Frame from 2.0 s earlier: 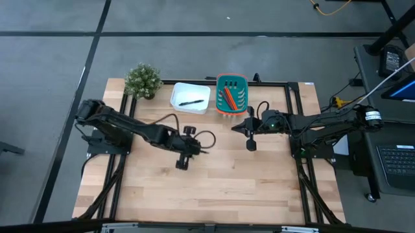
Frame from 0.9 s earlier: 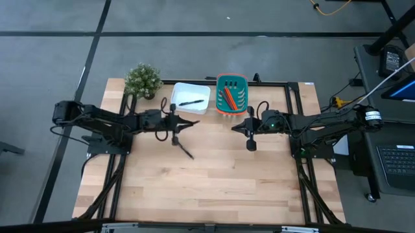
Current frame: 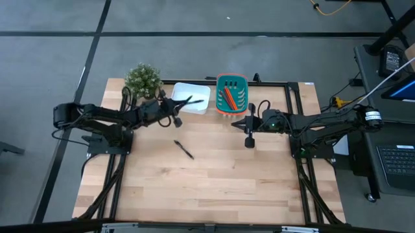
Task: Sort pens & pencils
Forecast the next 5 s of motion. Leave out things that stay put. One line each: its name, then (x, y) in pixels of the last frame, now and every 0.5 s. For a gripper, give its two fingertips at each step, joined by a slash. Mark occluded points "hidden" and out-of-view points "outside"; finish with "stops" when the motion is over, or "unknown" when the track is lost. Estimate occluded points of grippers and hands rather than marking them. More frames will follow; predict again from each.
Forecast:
black pen: (183, 104) (184, 98) (187, 97) (188, 97) (188, 100) (189, 101) (188, 104) stops
robot's left gripper: (187, 102)/(187, 103) (186, 96)/(186, 97) (192, 93)/(192, 94) (190, 97)/(190, 98) (190, 101)/(190, 101) (191, 102)/(191, 102) (189, 100)/(190, 103) (191, 100)/(192, 103) (188, 112)/(189, 115) (190, 134)/(189, 137) (190, 148)/(189, 152)

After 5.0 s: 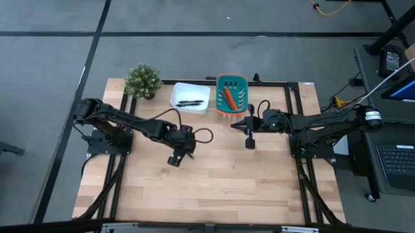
robot's left gripper: (190, 148)/(189, 152) (187, 151)/(185, 155) (185, 149)/(184, 153) (187, 146)/(185, 149) (184, 145)/(183, 148) (185, 144)/(183, 147) (184, 144)/(182, 147) (183, 144)/(180, 146) (183, 146)/(181, 148) (182, 146)/(182, 146) (185, 145)/(184, 146)

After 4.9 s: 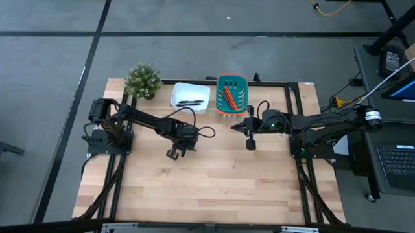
black pen: (185, 146) (185, 144) (184, 142) (182, 137) (179, 131) (177, 121) (175, 112) (179, 101) (187, 96) (190, 98) (187, 100)
robot's left gripper: (186, 145)/(185, 146) (181, 146)/(181, 146) (184, 141)/(184, 142) (185, 138)/(185, 139) (188, 131)/(188, 132) (185, 119)/(185, 120) (179, 107)/(180, 108) (183, 98)/(183, 98) (191, 92)/(191, 93) (191, 98)/(192, 99) (186, 101)/(186, 101)

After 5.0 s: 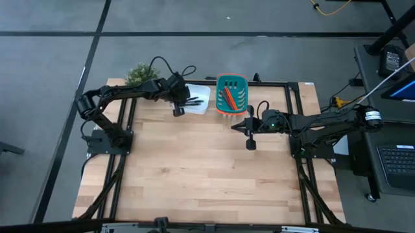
robot's left gripper: (186, 101)/(186, 101) (185, 106)/(185, 106) (188, 97)/(189, 99) (190, 97)/(191, 100) (197, 112)/(196, 115) (172, 120)/(172, 123) (163, 130)/(162, 133) (161, 132)/(161, 135) (164, 137)/(164, 141) (165, 130)/(165, 133) (164, 119)/(165, 122)
robot's right gripper: (231, 128)/(231, 127) (231, 128)/(231, 127) (231, 128)/(231, 127) (231, 128)/(231, 127) (232, 129)/(232, 128) (248, 135)/(248, 134) (267, 141)/(266, 140) (273, 145)/(273, 144) (265, 146)/(265, 145) (262, 139)/(262, 138) (259, 128)/(259, 127)

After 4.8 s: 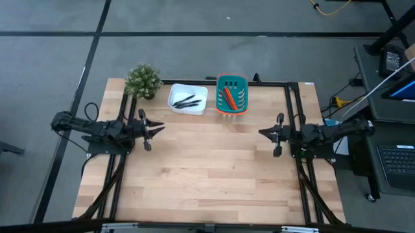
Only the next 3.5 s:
robot's left gripper: (165, 125)/(165, 128) (164, 115)/(165, 118) stops
robot's right gripper: (259, 132)/(259, 132) (259, 124)/(260, 123) stops

